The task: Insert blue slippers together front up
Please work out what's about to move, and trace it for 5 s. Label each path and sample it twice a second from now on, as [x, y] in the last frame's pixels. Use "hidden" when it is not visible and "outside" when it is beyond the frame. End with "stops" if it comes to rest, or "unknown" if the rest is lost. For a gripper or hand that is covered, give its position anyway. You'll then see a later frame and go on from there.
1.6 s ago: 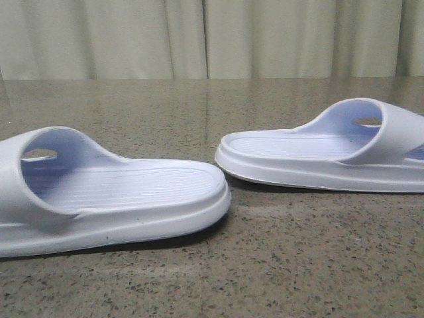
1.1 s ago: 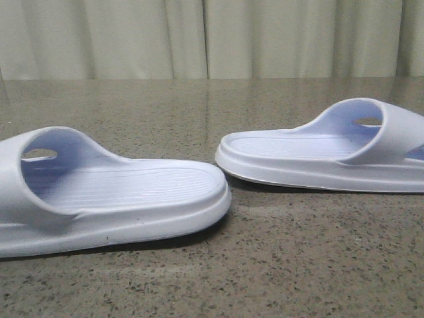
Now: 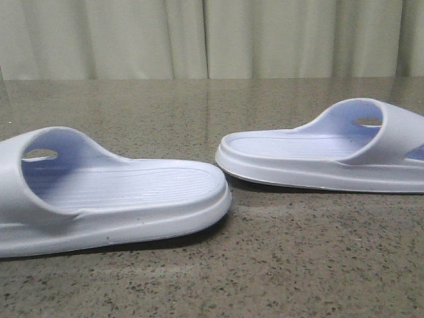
light blue slipper: [99, 195] [99, 195] [99, 195] [99, 195] [100, 195] [105, 189] [115, 177] [123, 94] [131, 11] stops

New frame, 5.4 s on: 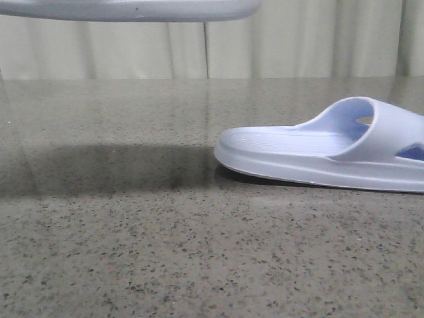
light blue slipper: [130, 9] [130, 9] [130, 9] [129, 10] [128, 11] [127, 11] [137, 8] [152, 2] hidden hidden [209, 17]
light blue slipper: [333, 150] [333, 150] [332, 138] [333, 86] [333, 17] hidden hidden hidden hidden hidden hidden

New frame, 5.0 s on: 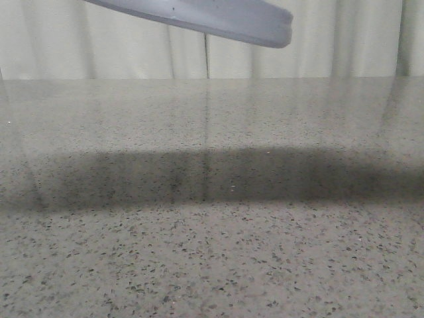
light blue slipper: [209, 17] [192, 18] [243, 10] [259, 16] [108, 85] [119, 130] [127, 144] [134, 158] [140, 170] stops
light blue slipper: hidden hidden hidden hidden [246, 52] [249, 102] [253, 108] [258, 113] [261, 118] stops

